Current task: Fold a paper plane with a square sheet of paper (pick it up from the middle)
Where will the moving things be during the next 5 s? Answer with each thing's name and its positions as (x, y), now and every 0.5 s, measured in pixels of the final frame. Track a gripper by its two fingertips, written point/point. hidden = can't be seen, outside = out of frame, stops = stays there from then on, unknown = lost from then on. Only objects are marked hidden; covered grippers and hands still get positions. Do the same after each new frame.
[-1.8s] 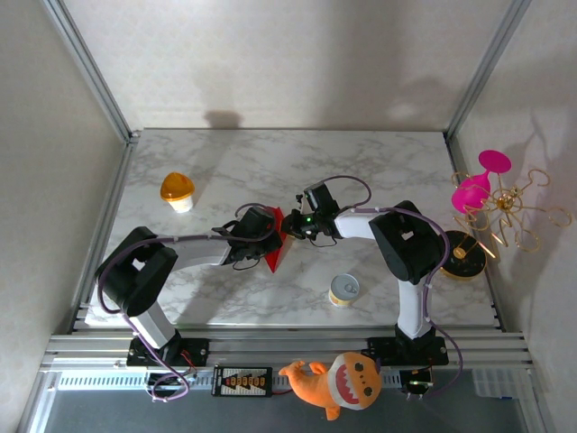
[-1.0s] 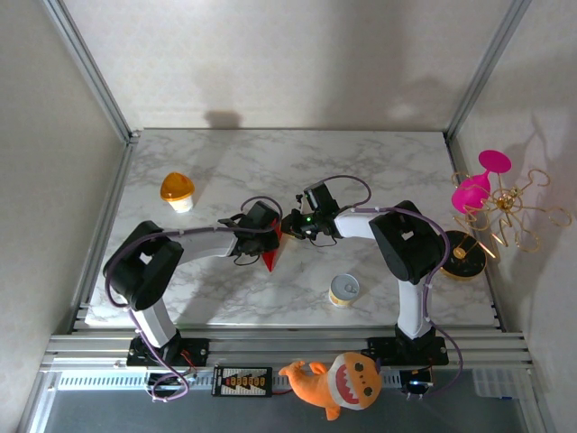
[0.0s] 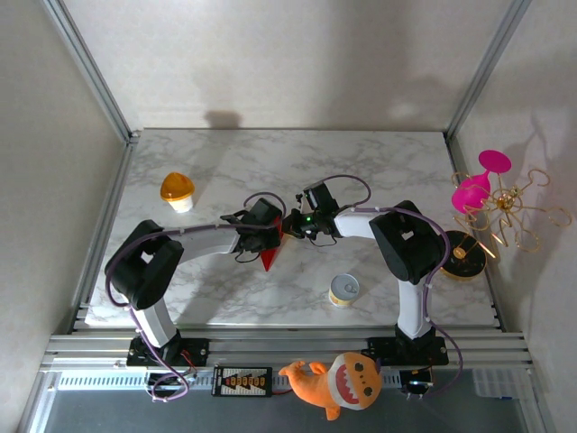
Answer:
red paper plane: (270, 235) (270, 235) (270, 235) (269, 235) (269, 235) (268, 226) (271, 193) (274, 183) (275, 183) (277, 183) (279, 180)
robot's left gripper: (266, 241)/(274, 239) (266, 241)/(271, 240) (264, 241)/(274, 240) (264, 242)/(277, 241) (265, 242)/(271, 241) (266, 237)/(266, 237) (268, 192)/(268, 192) (273, 191)/(273, 191) (271, 193)/(275, 192) (270, 193)/(278, 193) (271, 191)/(280, 191)
robot's right gripper: (282, 231)/(282, 231) (280, 229)/(281, 229) (280, 229)/(281, 229) (280, 229)/(281, 229) (280, 229)/(281, 229) (285, 216)/(298, 221) (315, 204)/(340, 212) (319, 204)/(347, 213) (318, 205)/(345, 213) stops

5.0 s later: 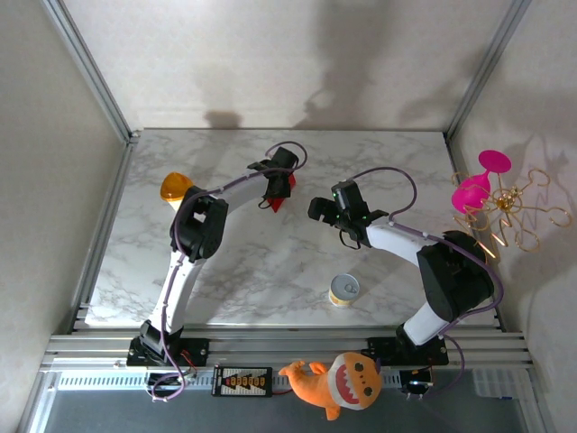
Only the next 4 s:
robot's left gripper: (271, 191)/(280, 191) (269, 190)/(280, 190) (268, 180)/(281, 179) (231, 165)/(257, 159) (148, 227)/(178, 207) (128, 241)/(157, 219) (150, 224)/(181, 212) (156, 209)/(187, 200) (157, 210)/(188, 200)
robot's right gripper: (315, 208)/(342, 216) (315, 206)/(341, 214) (315, 206)/(341, 215) (326, 186)/(356, 193) (372, 198)/(404, 206) (388, 214)/(421, 219) (384, 211)/(416, 213) (385, 206)/(416, 209) (386, 206)/(417, 209)

